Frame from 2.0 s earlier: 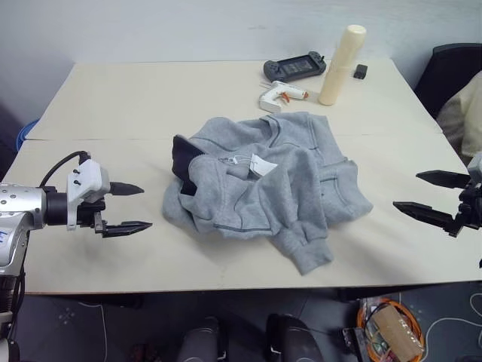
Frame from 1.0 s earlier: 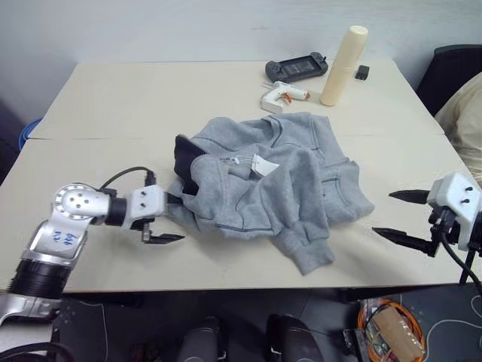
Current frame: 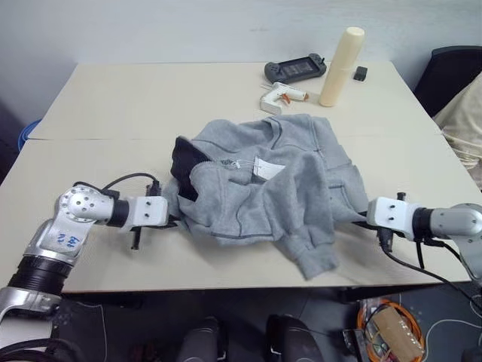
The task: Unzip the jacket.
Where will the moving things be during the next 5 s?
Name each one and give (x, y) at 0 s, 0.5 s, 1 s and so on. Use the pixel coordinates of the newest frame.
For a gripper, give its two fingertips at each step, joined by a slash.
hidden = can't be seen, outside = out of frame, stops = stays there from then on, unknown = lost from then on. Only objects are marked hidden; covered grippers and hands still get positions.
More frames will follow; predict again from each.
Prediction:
gray zip-up jacket: (269, 188) (270, 212) (270, 213) (270, 213) (270, 213) (270, 213) (271, 215) (271, 215) (273, 216) (272, 221) (272, 215)
left gripper: (181, 219)/(179, 224) (124, 232)/(123, 238) (153, 215)/(149, 239) (183, 198)/(176, 240) (214, 202)/(203, 250) (224, 206)/(212, 254) (229, 206)/(215, 255) (232, 203)/(219, 251) (233, 201)/(221, 247) (238, 196)/(224, 241) (230, 175)/(222, 216)
right gripper: (355, 214)/(352, 222) (386, 240)/(383, 249) (383, 243)/(373, 258) (380, 245)/(363, 266) (369, 255)/(344, 275) (360, 268)/(342, 286) (364, 273)/(347, 284) (357, 267)/(337, 277) (342, 282)/(340, 284) (382, 343)/(380, 345) (389, 281)/(385, 321)

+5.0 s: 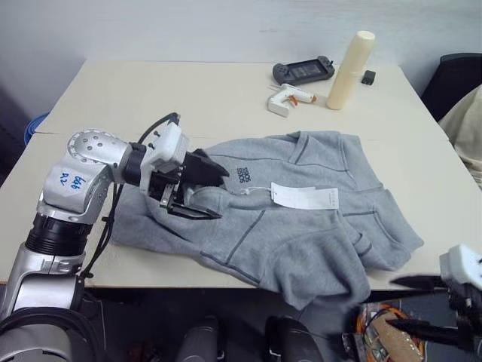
left gripper: (230, 175)/(222, 216) (241, 159)/(239, 197) (243, 169)/(238, 206) (244, 172)/(240, 207) (242, 175)/(239, 209) (240, 179)/(239, 211) (239, 182)/(239, 213) (235, 183)/(236, 213) (233, 183)/(235, 213) stops
right gripper: (389, 281)/(385, 321) (317, 181)/(302, 213) (279, 184)/(270, 199) (276, 189)/(271, 194) (292, 184)/(288, 189) (308, 180)/(304, 184) (343, 173)/(339, 177) (448, 156)/(444, 159) (479, 139)/(475, 143) outside outside

